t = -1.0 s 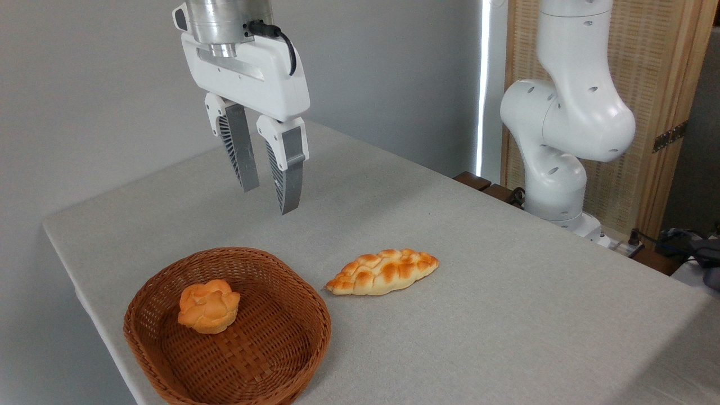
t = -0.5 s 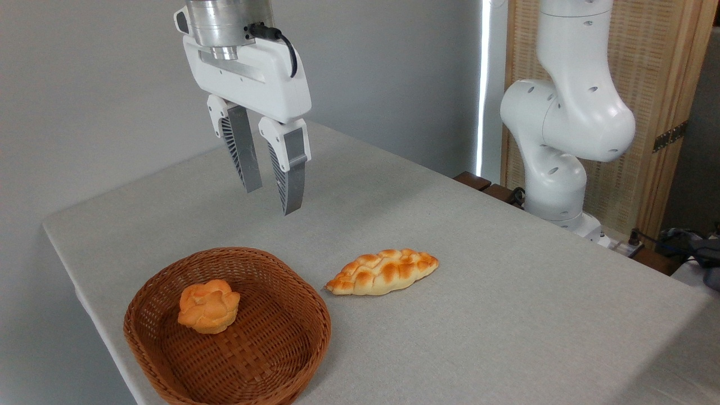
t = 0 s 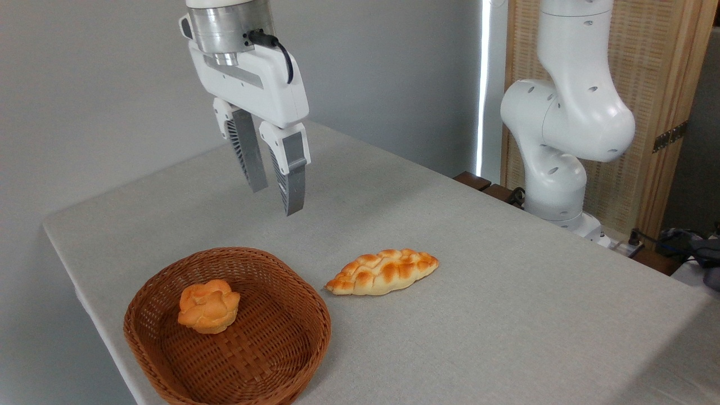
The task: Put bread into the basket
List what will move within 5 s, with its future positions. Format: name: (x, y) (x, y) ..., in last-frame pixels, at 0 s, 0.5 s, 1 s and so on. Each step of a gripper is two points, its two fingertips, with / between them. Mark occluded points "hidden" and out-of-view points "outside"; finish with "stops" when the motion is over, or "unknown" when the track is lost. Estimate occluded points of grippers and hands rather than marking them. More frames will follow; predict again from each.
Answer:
long braided bread: (382, 272) (382, 272) (382, 272) (382, 272) (382, 272) (382, 272) (382, 272) (381, 271) (356, 254) (298, 218) (270, 311)
robot gripper: (260, 189)/(295, 213) (324, 187)/(347, 213) (350, 216)/(370, 245) (372, 242)/(390, 272) (378, 253)/(396, 282) (382, 261)/(398, 284) (385, 265)/(396, 282) (384, 264)/(394, 278) (359, 247)/(370, 261) (302, 210)/(317, 225) (271, 294)/(294, 312)

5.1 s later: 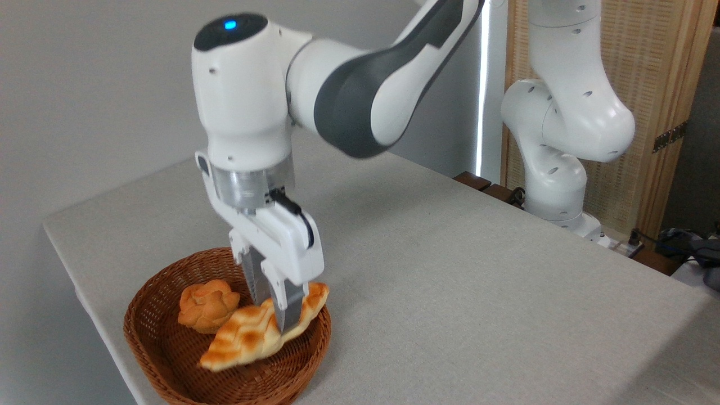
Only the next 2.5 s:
long braided bread: (264, 330) (249, 357) stops
robot gripper: (264, 311)/(289, 330) (250, 335)/(276, 356) (237, 324)/(274, 354) (243, 278)/(280, 306) (248, 232)/(286, 258) (253, 187)/(292, 209)

